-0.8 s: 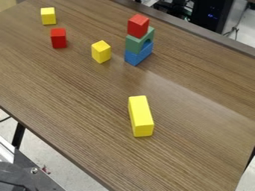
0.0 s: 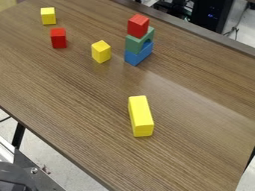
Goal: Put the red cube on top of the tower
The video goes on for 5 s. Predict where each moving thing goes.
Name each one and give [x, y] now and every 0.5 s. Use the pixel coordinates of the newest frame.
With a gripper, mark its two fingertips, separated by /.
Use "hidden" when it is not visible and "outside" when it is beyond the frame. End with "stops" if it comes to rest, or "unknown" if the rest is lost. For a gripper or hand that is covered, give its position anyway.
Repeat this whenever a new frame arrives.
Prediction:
red cube: [59, 38] [59, 38] [59, 38] [59, 38] [59, 38] [58, 38] [61, 31] [72, 14] [79, 0] [85, 7] [93, 13]
black robot gripper: outside [56, 23]/[86, 25] [52, 29]/[81, 32] [46, 32]/[74, 33] [44, 36]/[71, 37] [45, 41]/[69, 41] [51, 35]/[71, 36] [61, 17]/[82, 19] [67, 2]/[89, 6] [71, 10]/[94, 13] [78, 17]/[102, 21]

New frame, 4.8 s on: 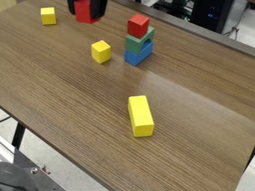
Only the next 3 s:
red cube: [88, 11] [101, 17] [114, 23] [124, 18] [130, 13] [134, 17] [135, 16]
black robot gripper: [73, 14]/[97, 18] [86, 20]/[109, 25] [100, 26]/[121, 32] [110, 21]/[131, 28] [116, 16]/[137, 23] [120, 21]/[141, 28] [122, 21]/[142, 27]

